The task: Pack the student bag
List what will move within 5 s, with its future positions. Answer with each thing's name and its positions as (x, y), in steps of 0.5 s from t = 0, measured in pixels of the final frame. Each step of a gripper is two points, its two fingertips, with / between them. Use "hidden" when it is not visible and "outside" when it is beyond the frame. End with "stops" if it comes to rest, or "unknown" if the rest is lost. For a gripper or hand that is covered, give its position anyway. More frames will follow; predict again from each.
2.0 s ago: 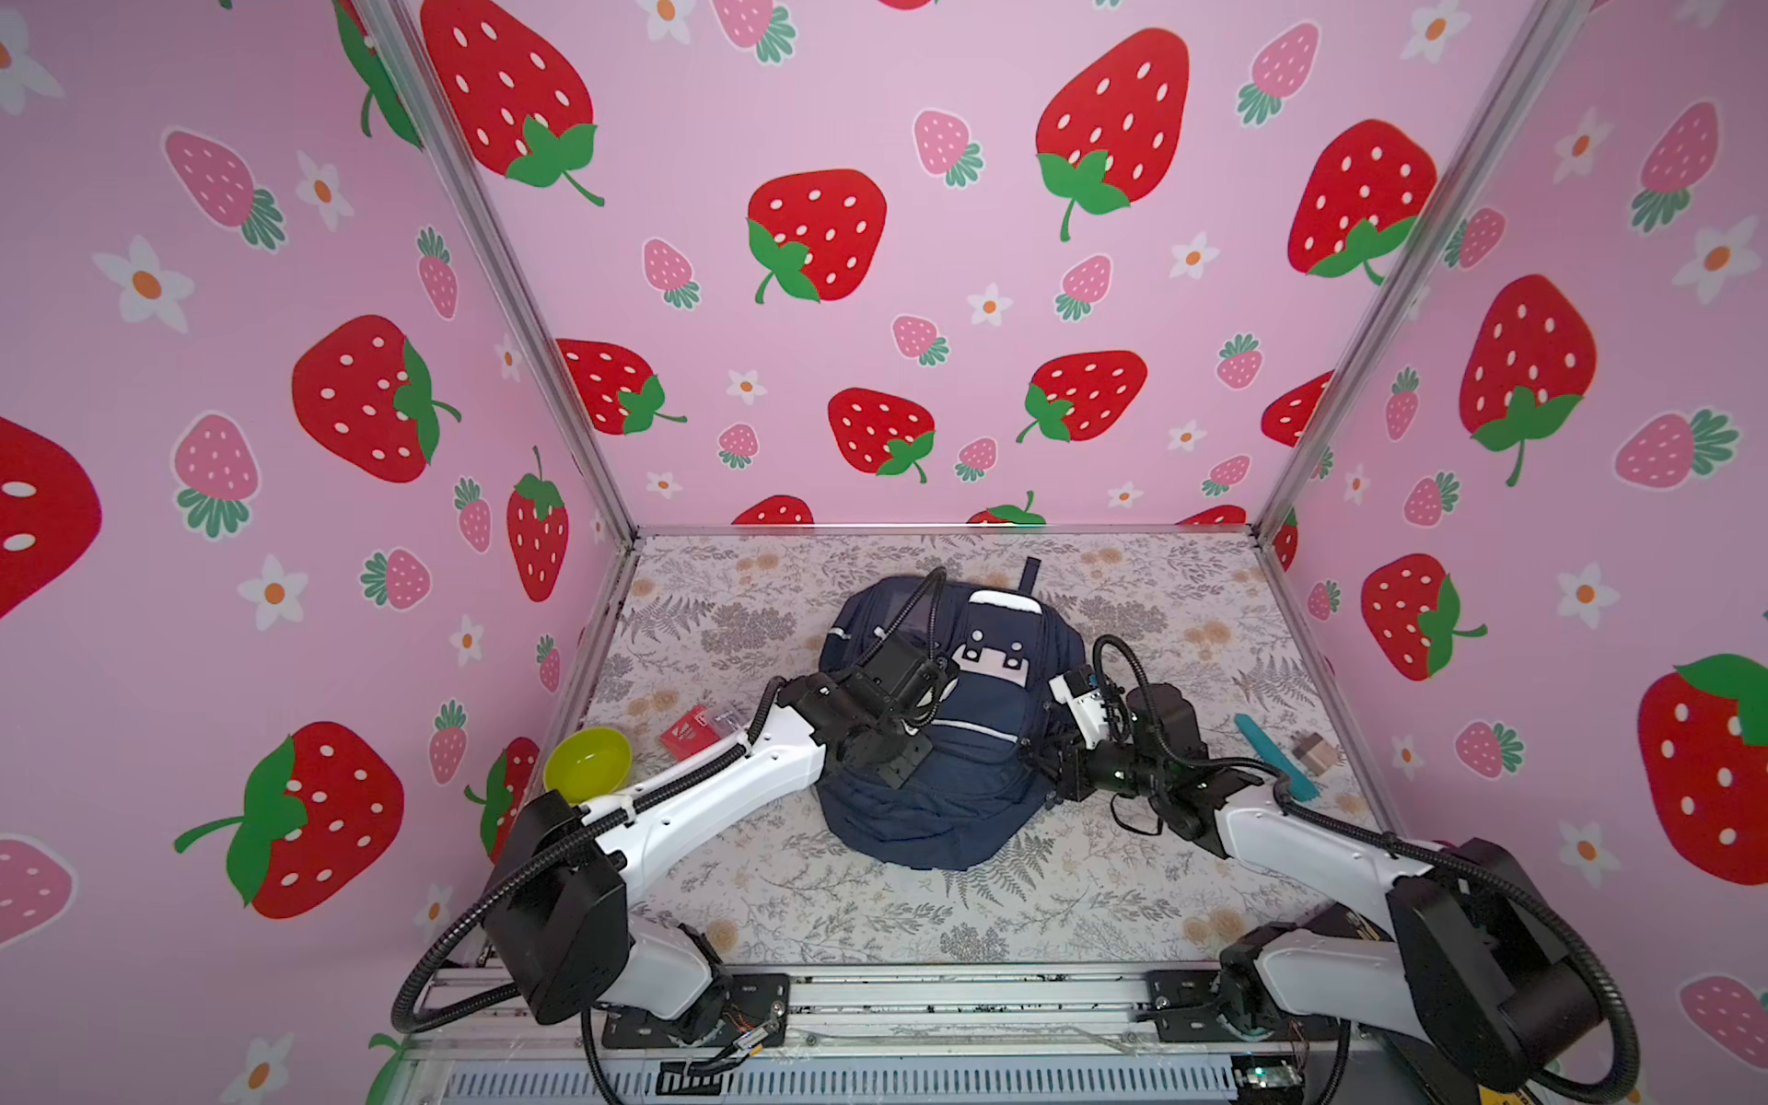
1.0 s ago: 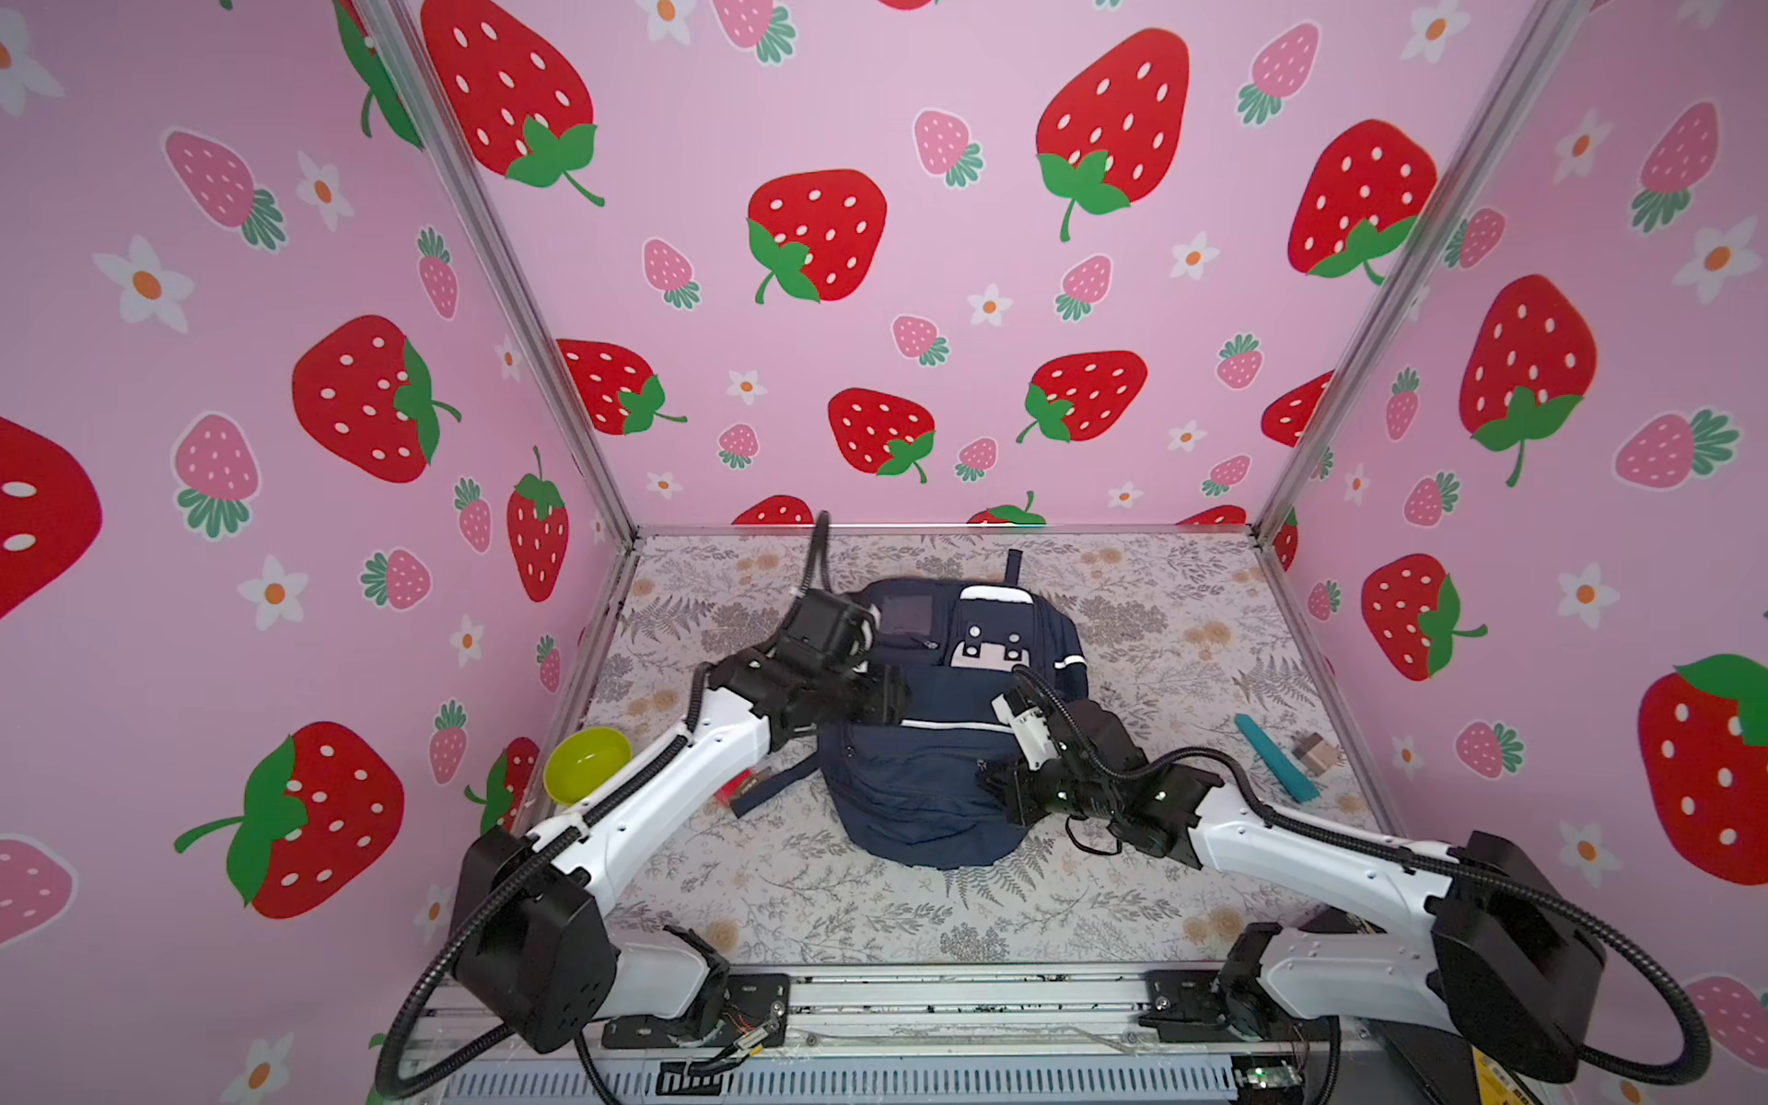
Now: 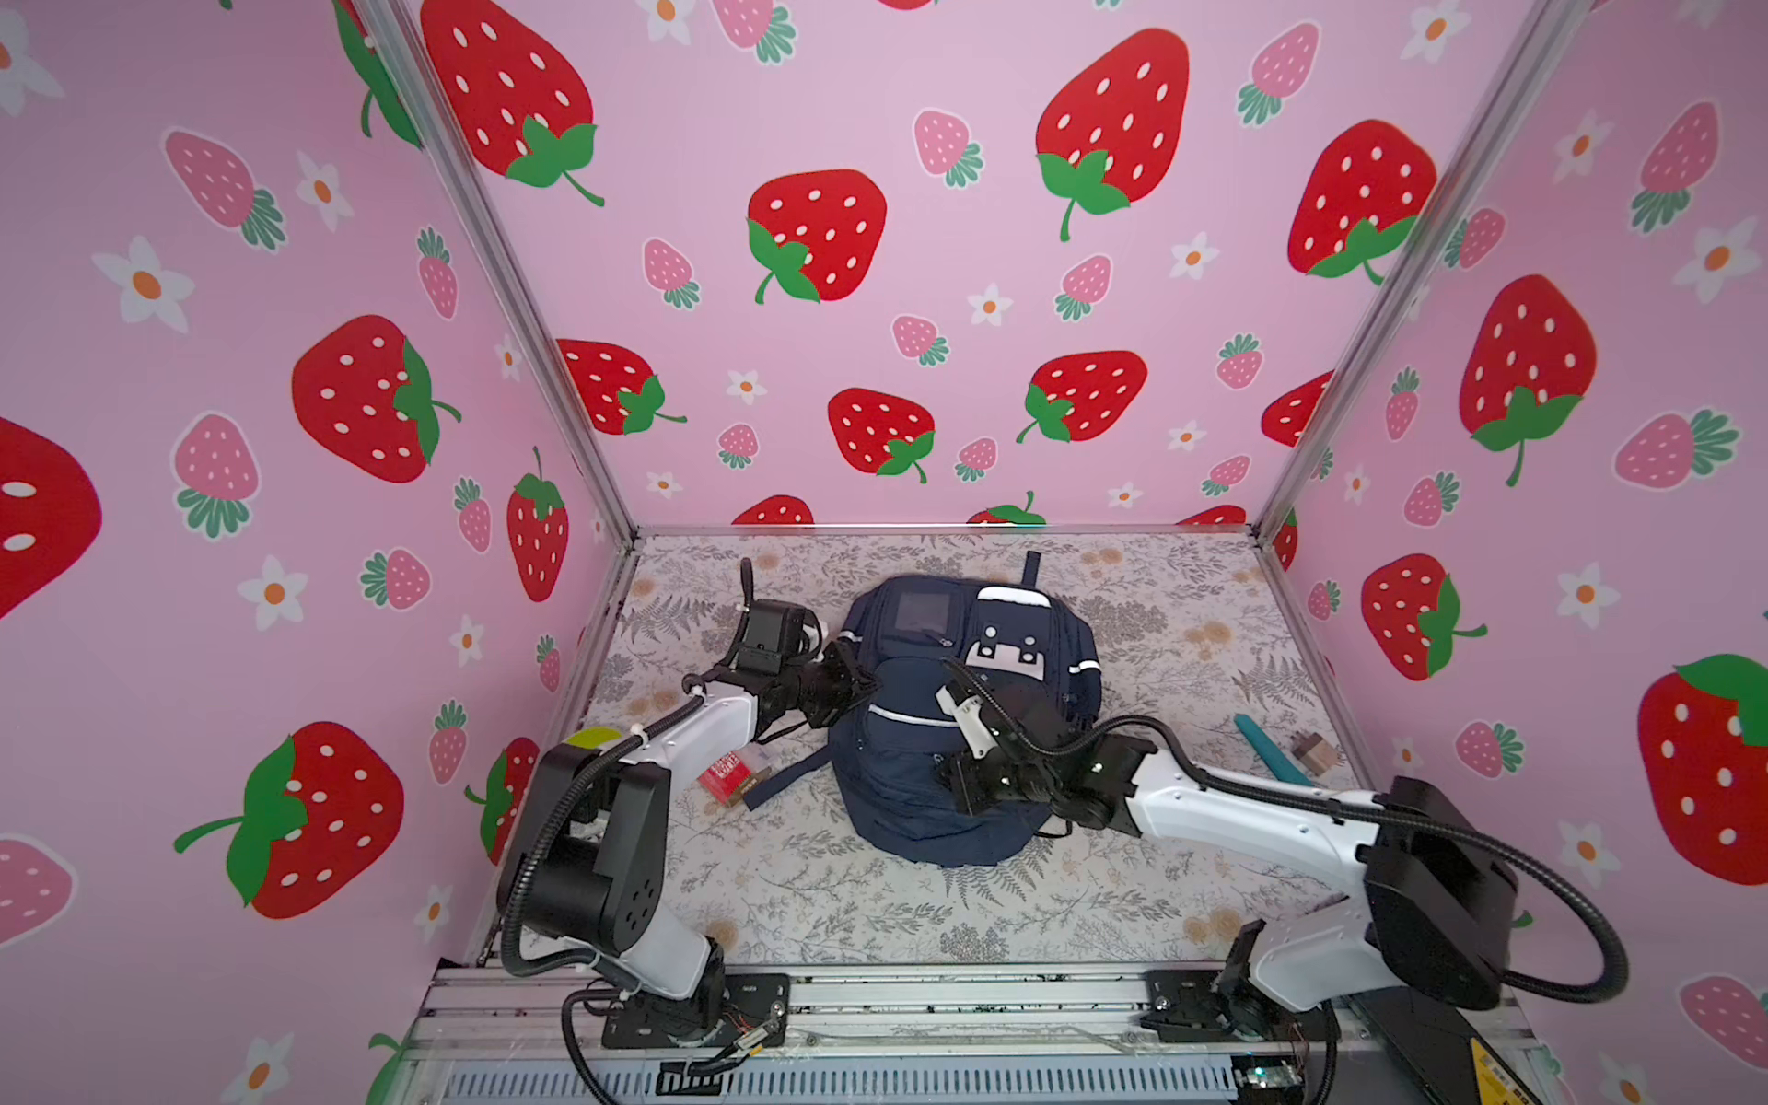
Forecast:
left gripper: (856, 693)/(862, 682) (874, 706)/(879, 695) (890, 727)/(893, 715) (887, 729)/(891, 718) (862, 723)/(869, 705) (813, 717)/(816, 687) (754, 729)/(743, 693) (745, 728)/(749, 695) (736, 727)/(754, 697) (726, 727)/(760, 699) (741, 712)/(766, 688)
right gripper: (939, 773)/(942, 762) (923, 766)/(925, 754) (959, 773)/(962, 759) (916, 777)/(918, 764) (899, 781)/(902, 762) (936, 794)/(938, 768) (1003, 790)/(1005, 762) (1005, 766)/(1005, 741) (1006, 742)/(1005, 720) (1008, 718)/(1005, 699) (1000, 696)/(998, 677)

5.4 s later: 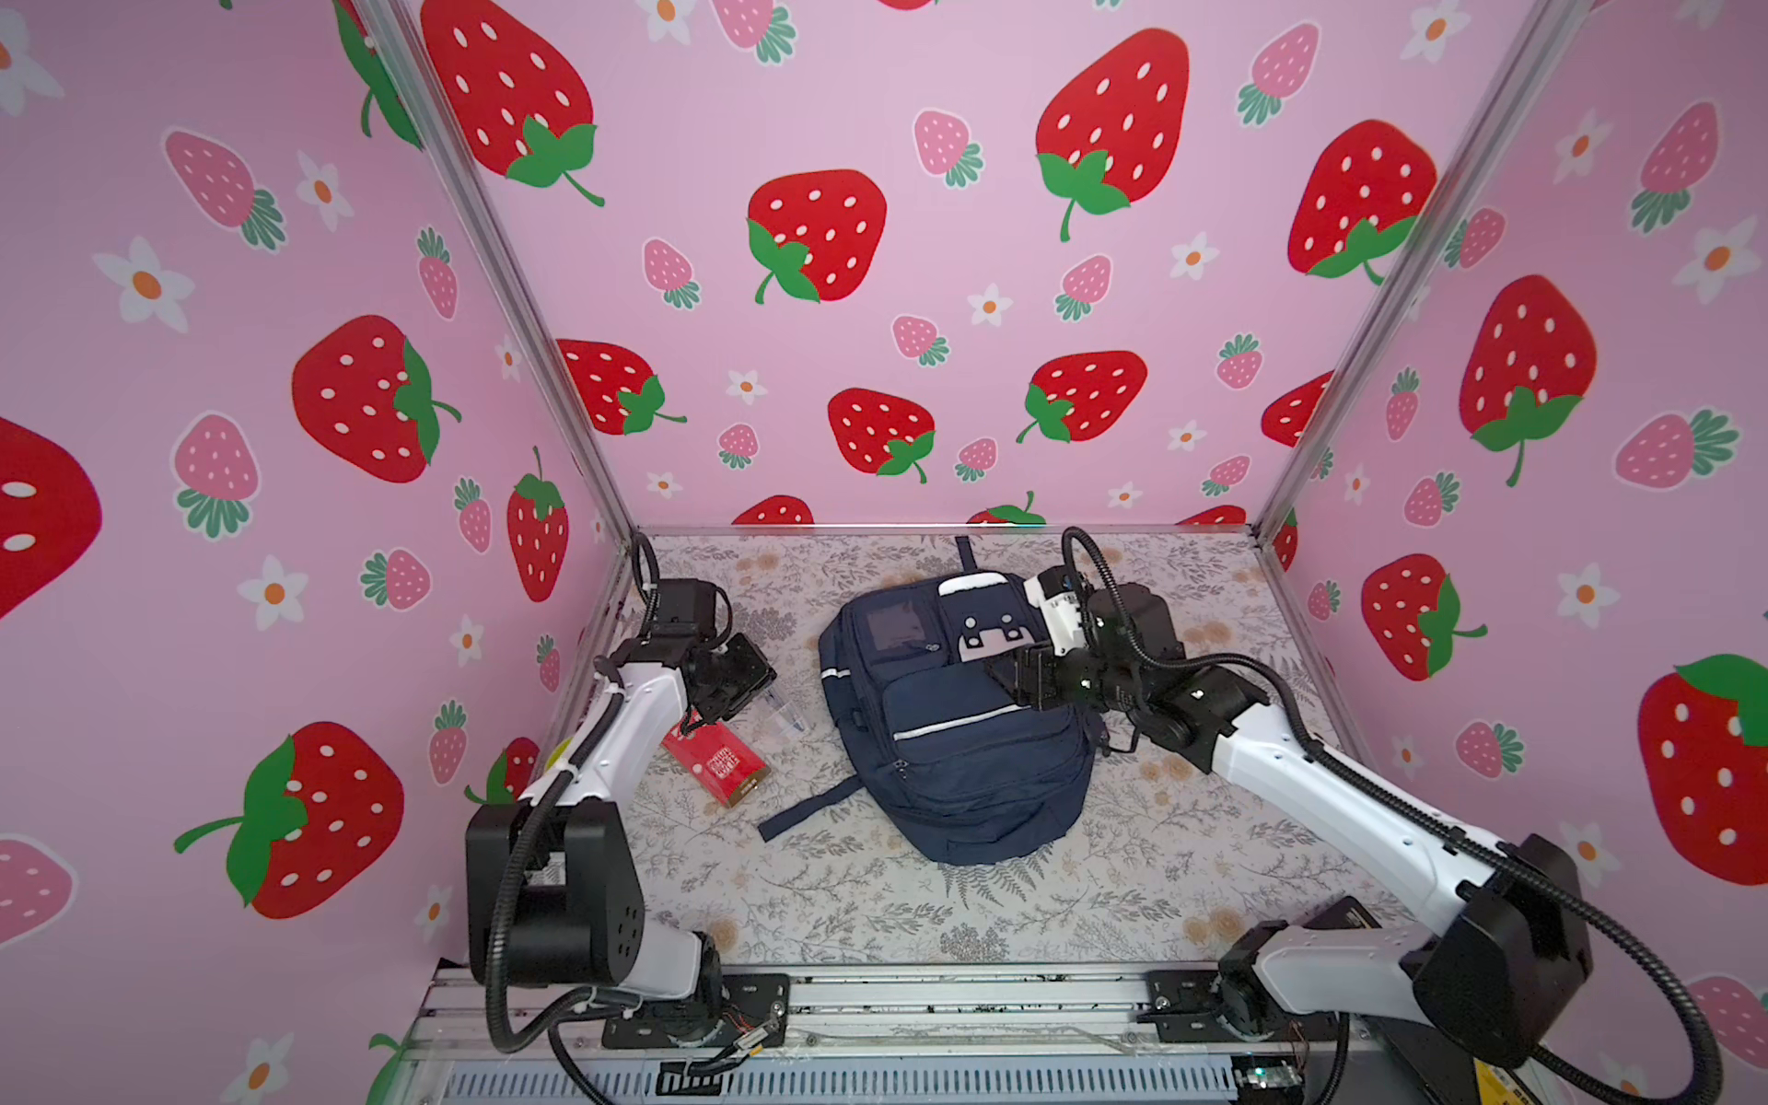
clear plastic pencil case: (776, 715) (809, 691) (831, 680) (834, 674) (834, 674) (847, 669) (945, 615) (1078, 624) (1136, 649) (1118, 656) (1084, 657)
left gripper: (751, 702)/(771, 680) (779, 682)/(790, 663) (796, 674)/(804, 655) (801, 677)/(809, 652) (801, 679)/(812, 652) (809, 703)/(815, 655) (822, 672)/(824, 631) (940, 716)/(950, 685) (999, 751)/(1015, 734) (978, 737)/(992, 725) (940, 711)/(950, 699)
right gripper: (994, 680)/(992, 660) (967, 663)/(964, 641) (867, 704)/(862, 688) (860, 699)/(854, 680) (859, 694)/(854, 680) (869, 688)/(869, 674) (969, 643)/(971, 629) (1097, 654)/(1101, 640) (1151, 677)/(1156, 663) (1137, 683)/(1143, 670) (1110, 684)/(1115, 673)

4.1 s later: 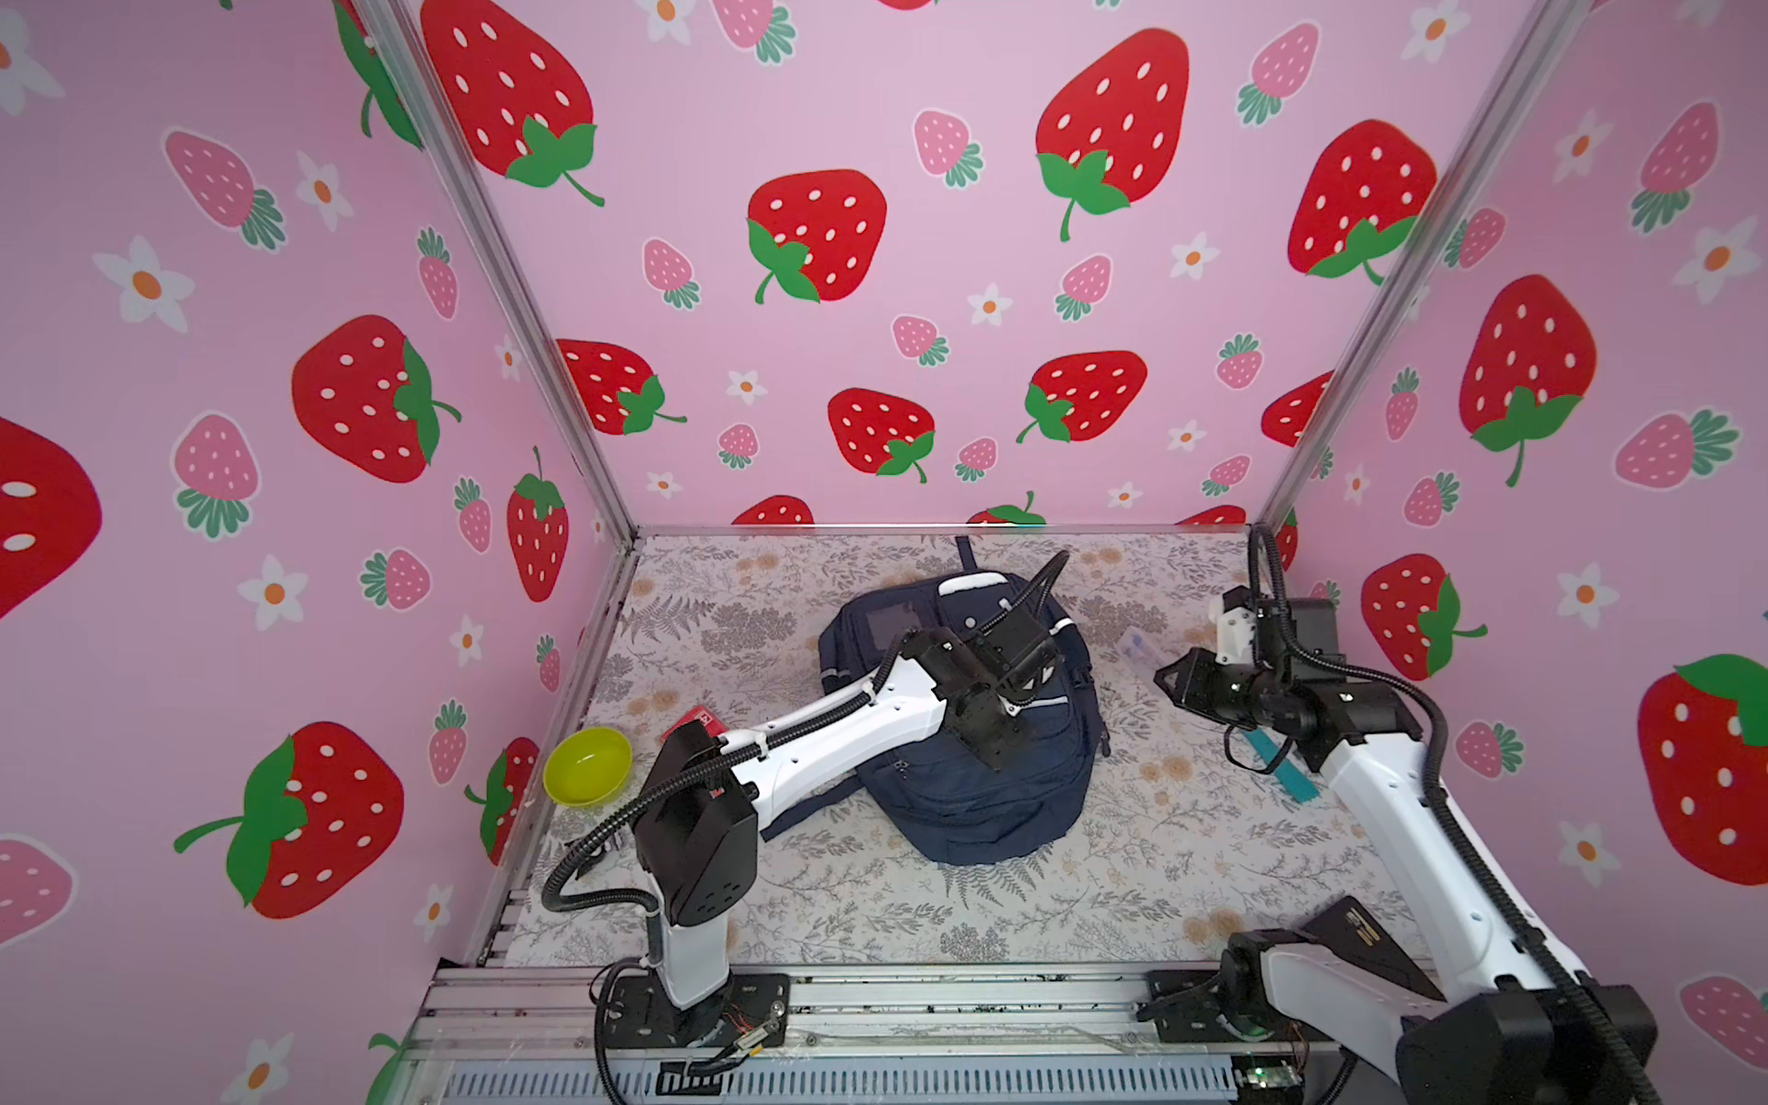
navy blue backpack: (956, 715) (948, 717) (940, 718) (934, 718) (934, 718) (935, 715) (935, 713) (934, 713) (930, 716) (923, 720) (917, 721)
clear plastic pencil case: (1144, 655) (1109, 656) (1075, 657) (1011, 707) (961, 744) (945, 719) hidden hidden hidden hidden hidden
left gripper: (1005, 757)/(1022, 743) (968, 730)/(981, 718) (930, 704)/(939, 692) (914, 696)/(923, 685) (916, 696)/(924, 685) (917, 698)/(925, 687) (919, 702)/(927, 691) (920, 706)/(928, 695) (912, 711)/(920, 699) (901, 723)/(911, 703) (804, 739)/(819, 714)
right gripper: (1158, 682)/(1163, 669) (1130, 683)/(1135, 671) (1102, 685)/(1108, 673) (1050, 732)/(1052, 718) (993, 759)/(996, 748) (970, 720)/(969, 707) (953, 713)/(951, 696) (933, 720)/(933, 702) (952, 714)/(952, 695) (1019, 679)/(1016, 652) (1035, 674)/(1030, 648)

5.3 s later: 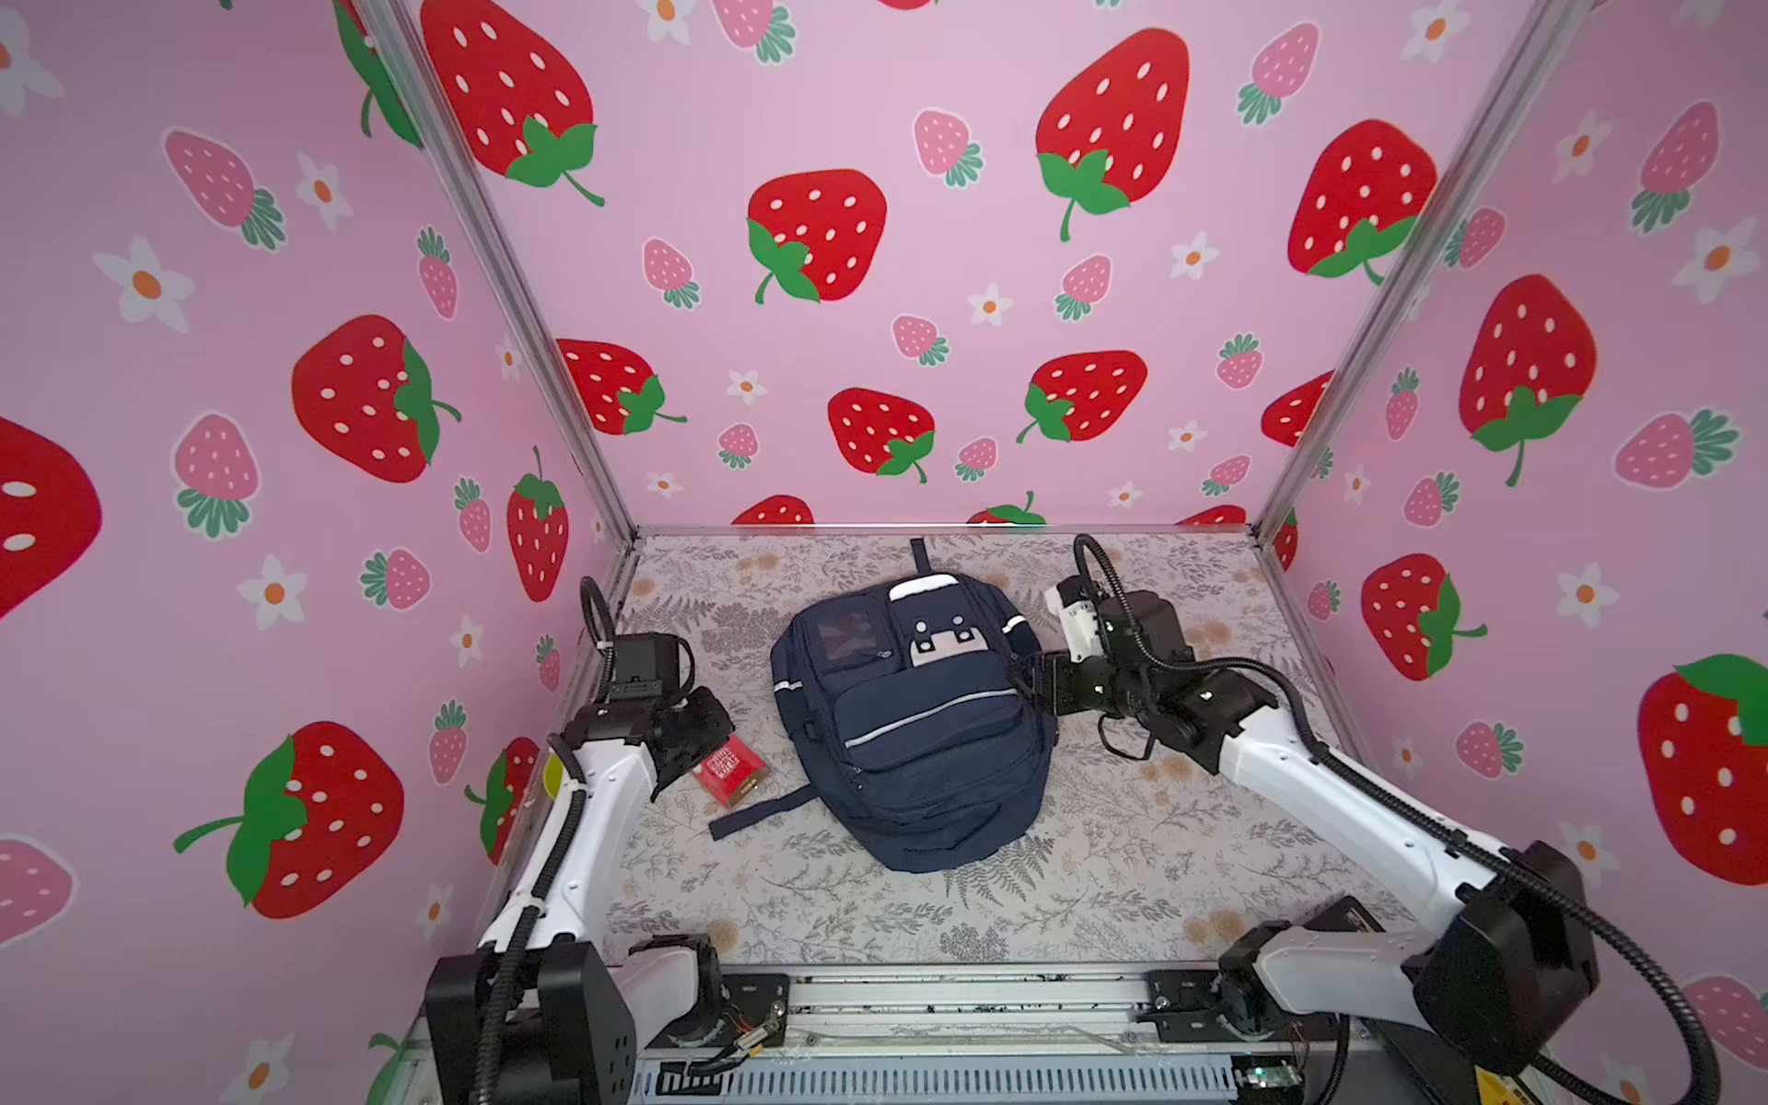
flat red packet: (716, 760) (716, 760) (716, 760) (721, 749) (710, 635) (804, 596) (843, 586) (879, 597) (904, 615) (926, 635) (939, 639)
left gripper: (710, 749)/(729, 724) (704, 798)/(738, 768) (704, 804)/(740, 771) (713, 779)/(735, 754) (718, 680)/(726, 655) (801, 638)/(809, 616) (844, 630)/(855, 608) (875, 634)/(891, 603) stops
right gripper: (1017, 691)/(1014, 669) (1014, 693)/(1011, 671) (1014, 693)/(1011, 671) (1014, 693)/(1011, 671) (950, 682)/(934, 655) (913, 648)/(899, 618) (906, 621)/(892, 595) (924, 616)/(921, 602) (950, 630)/(952, 619) (978, 647)/(982, 636) (994, 645)/(1000, 634)

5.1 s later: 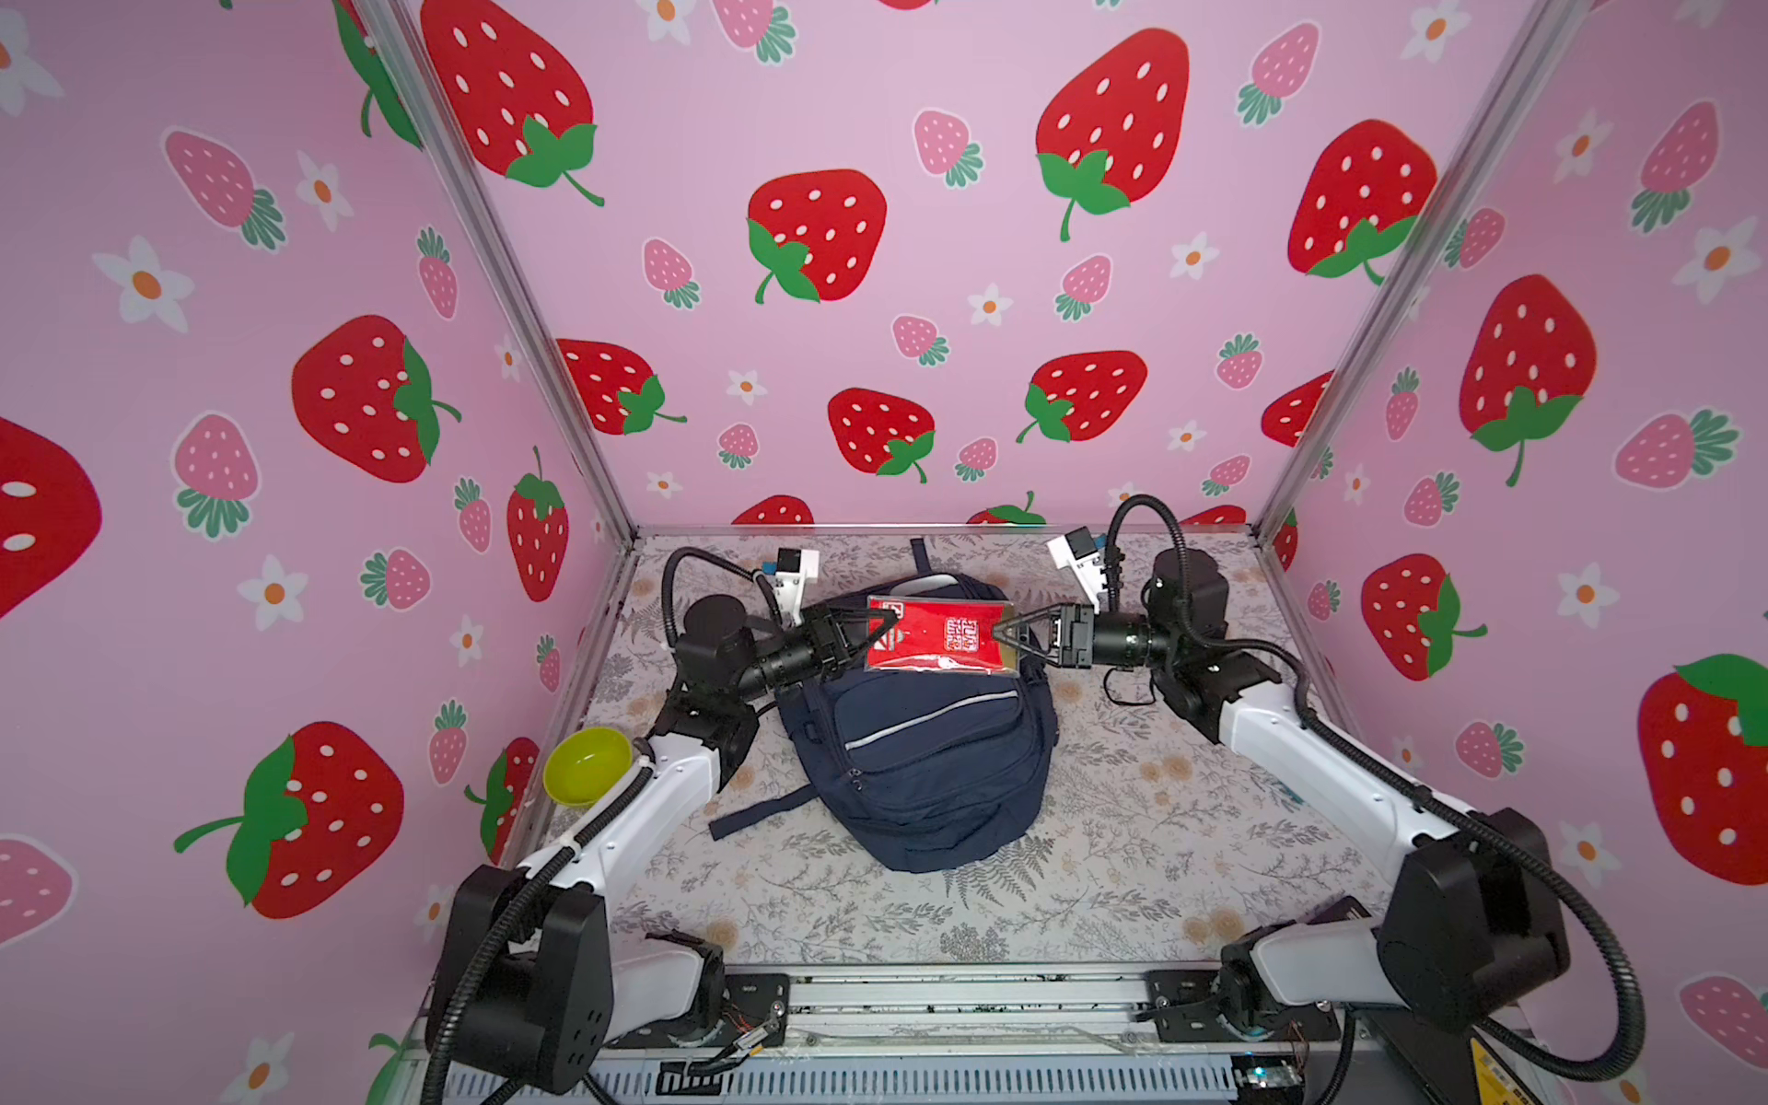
flat red packet: (939, 635) (960, 619) (982, 603) (1035, 620) (1099, 694) (1101, 717) (1042, 740) (963, 727) (946, 717) (938, 715) (932, 711)
left gripper: (873, 641)/(895, 616) (879, 648)/(893, 620) (886, 656)/(891, 625) (888, 681)/(893, 651) (912, 754)/(927, 730) (938, 760)/(956, 741) (939, 746)/(952, 732) (925, 734)/(936, 721) (921, 732)/(932, 721) (918, 739)/(929, 728) (911, 743)/(922, 732)
right gripper: (994, 638)/(1000, 627) (1009, 623)/(1015, 611) (1024, 608)/(1030, 595) (1067, 627)/(1072, 615) (1127, 706)/(1130, 692) (1129, 729)/(1132, 716) (1075, 748)/(1077, 737) (992, 732)/(994, 721) (964, 721)/(967, 710) stops

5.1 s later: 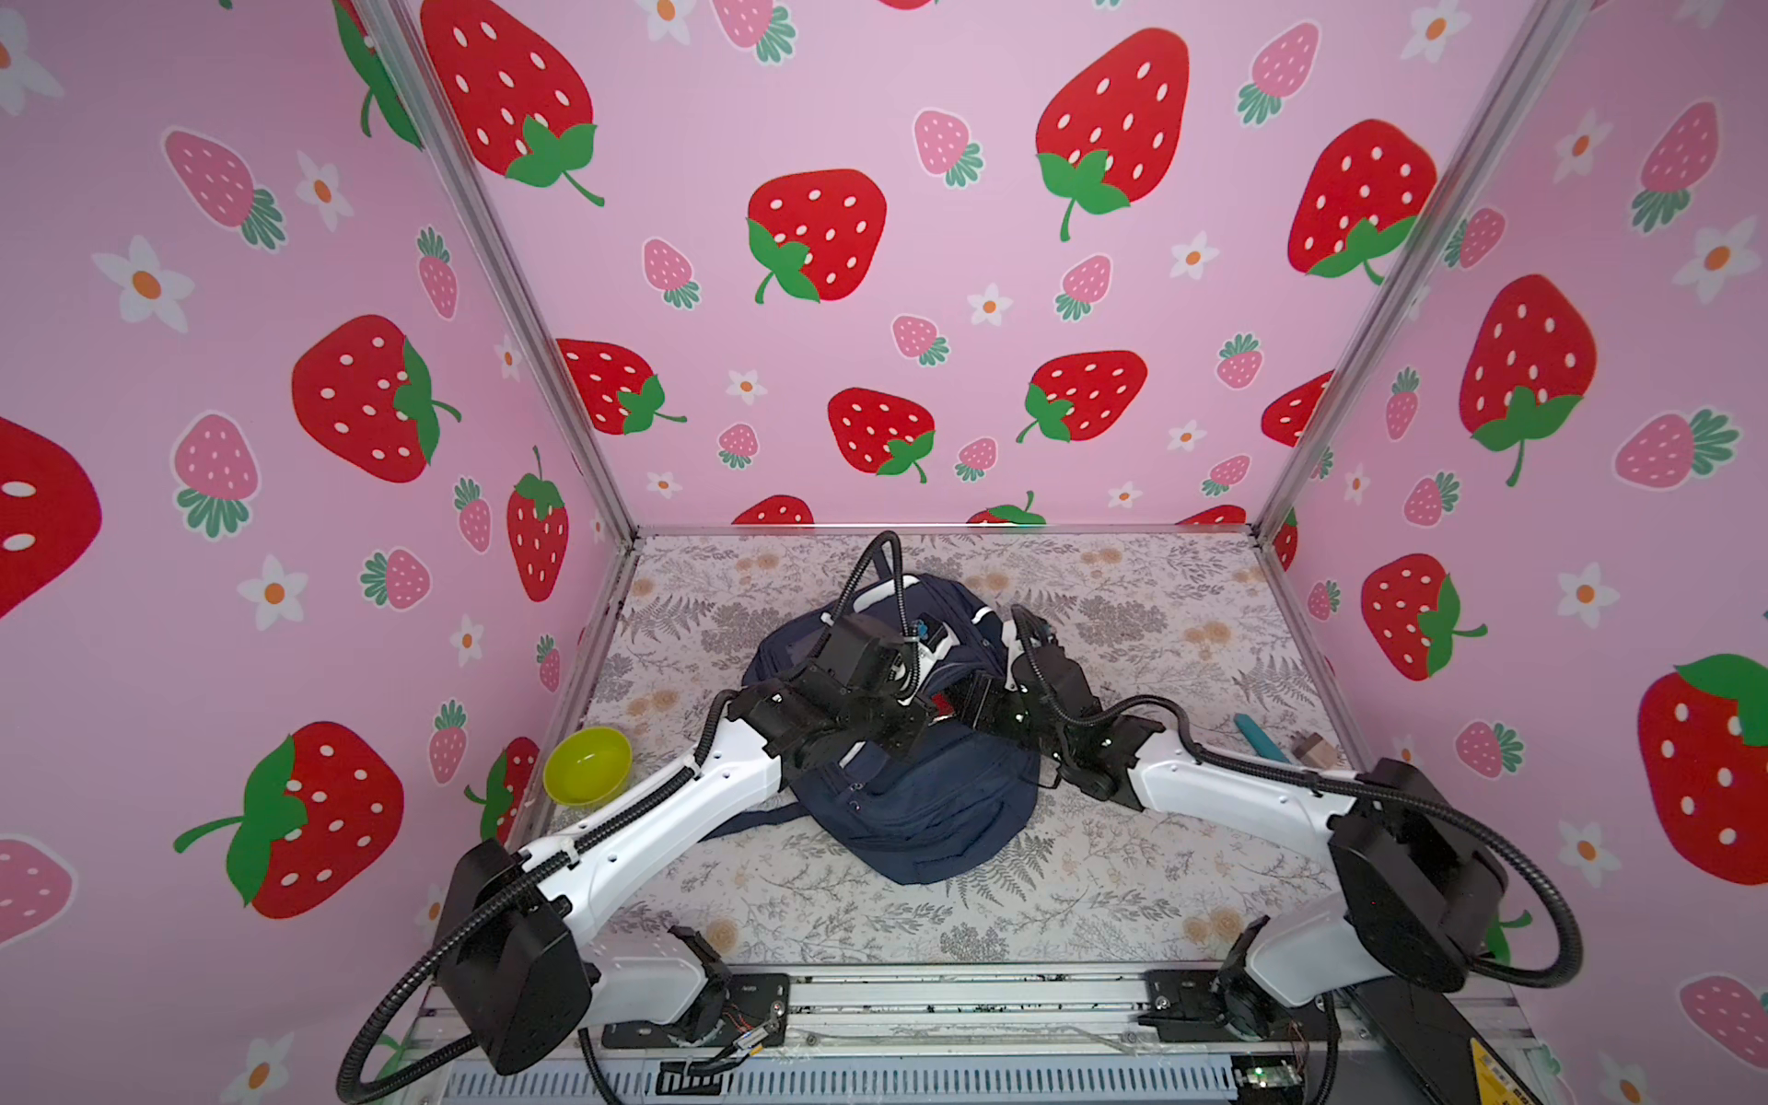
navy blue backpack: (901, 727) (901, 727) (901, 727) (901, 727) (902, 727) (917, 722) (942, 714) (954, 711) stops
left gripper: (909, 743)/(920, 732) (925, 757)/(945, 732) (891, 746)/(906, 716) (844, 768)/(856, 740) (819, 777)/(828, 755) (843, 764)/(848, 751) (872, 752)/(878, 741) (883, 746)/(889, 735) stops
right gripper: (959, 713)/(961, 693) (1017, 738)/(1017, 710) (991, 775)/(992, 749) (940, 808)/(942, 787) (909, 828)/(912, 809) (911, 820)/(914, 805) (906, 804)/(910, 790) (886, 782)/(891, 770) stops

